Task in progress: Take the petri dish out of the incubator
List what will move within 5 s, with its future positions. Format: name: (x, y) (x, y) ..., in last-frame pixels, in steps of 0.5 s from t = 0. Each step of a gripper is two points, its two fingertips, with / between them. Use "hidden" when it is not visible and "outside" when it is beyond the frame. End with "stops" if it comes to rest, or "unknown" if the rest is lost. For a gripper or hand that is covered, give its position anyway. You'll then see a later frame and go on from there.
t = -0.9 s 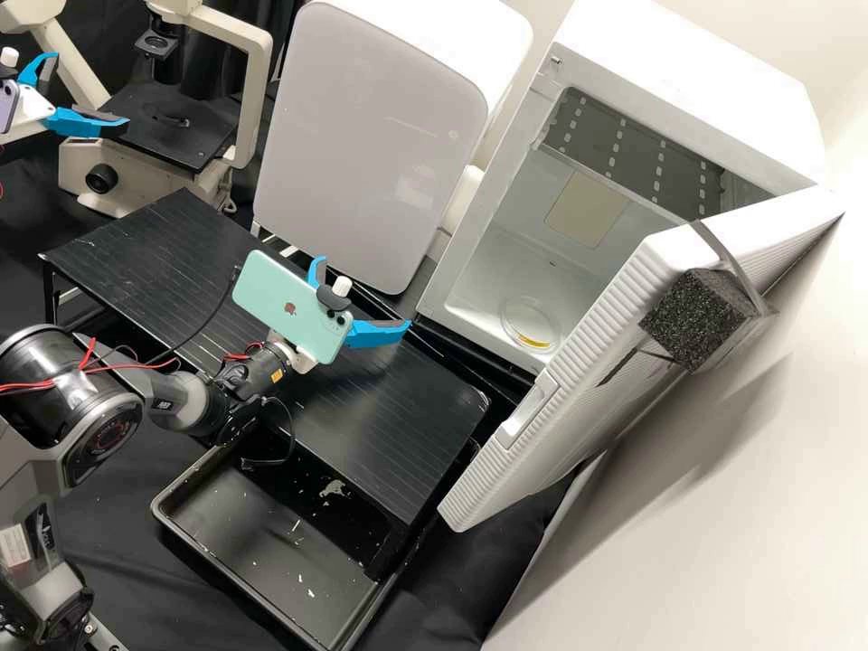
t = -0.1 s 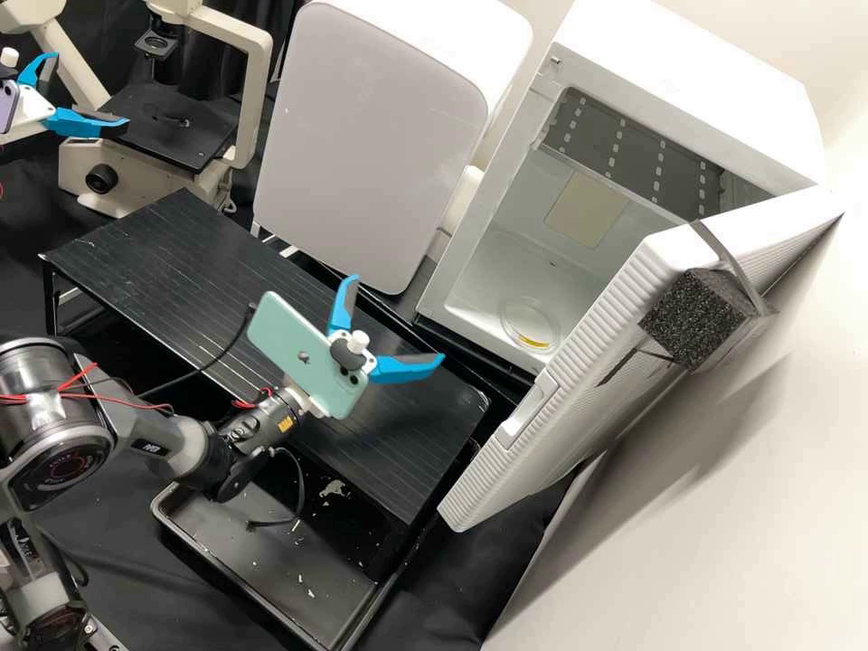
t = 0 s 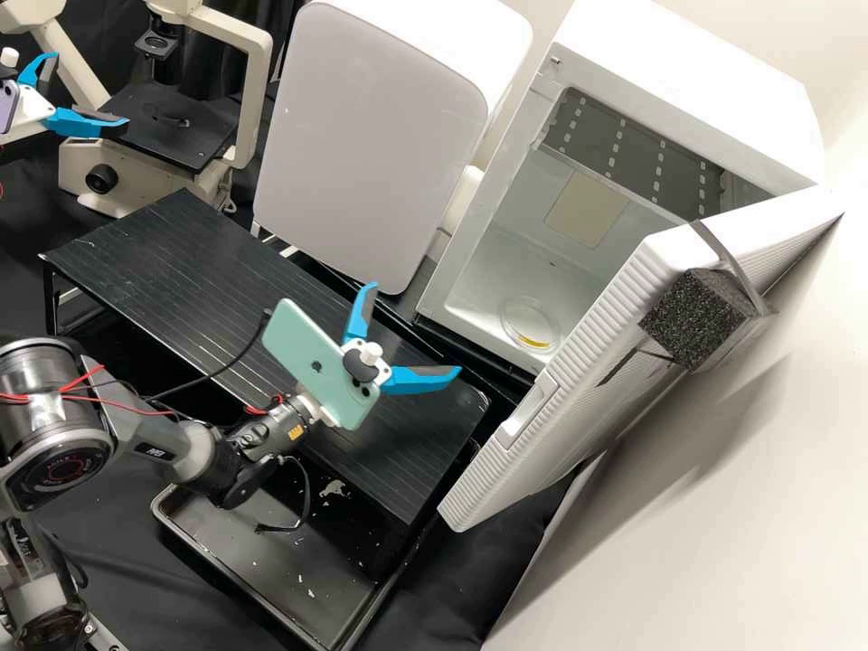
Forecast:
clear petri dish: (530, 324) (530, 324) (530, 324) (530, 324) (530, 324) (530, 324) (530, 324) (527, 320) (523, 315) (519, 312) (516, 310)
right gripper: (377, 283)/(461, 368) (456, 292)/(530, 388) (473, 277)/(547, 357) (485, 282)/(552, 362) (494, 282)/(556, 362) (497, 282)/(556, 364) (505, 285)/(557, 358) (505, 285)/(554, 339) (502, 284)/(551, 332) (500, 281)/(548, 329) (497, 279)/(545, 326)

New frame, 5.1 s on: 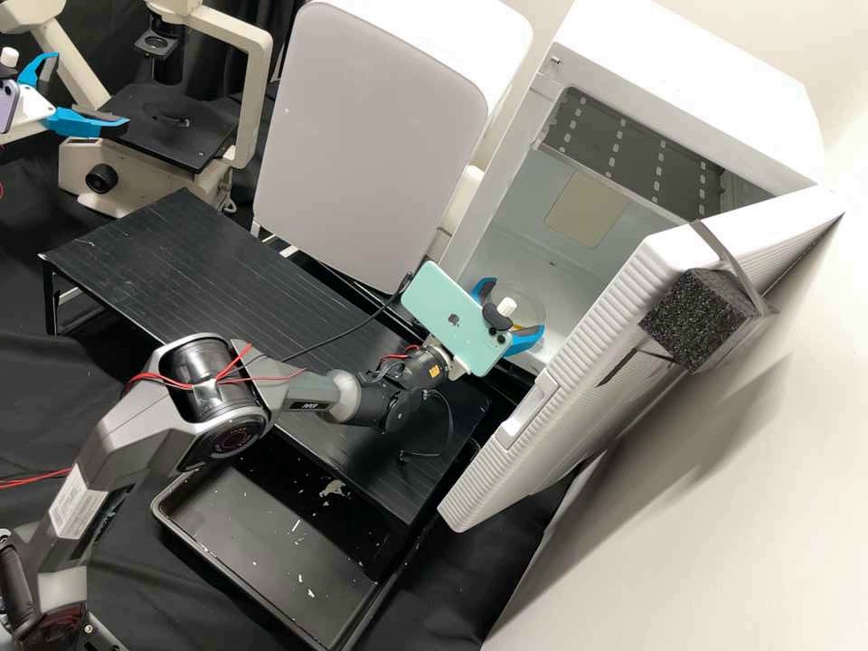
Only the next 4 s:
clear petri dish: (515, 309) (511, 319) (521, 308) (536, 309) (509, 320) (427, 340) (296, 319) (264, 324) (270, 324)
right gripper: (496, 278)/(544, 325) (494, 288)/(542, 338) (500, 277)/(551, 330) (514, 278)/(563, 336) (487, 289)/(537, 346) (404, 308)/(458, 361) (266, 292)/(334, 328) (232, 300)/(303, 329) (236, 300)/(309, 331)

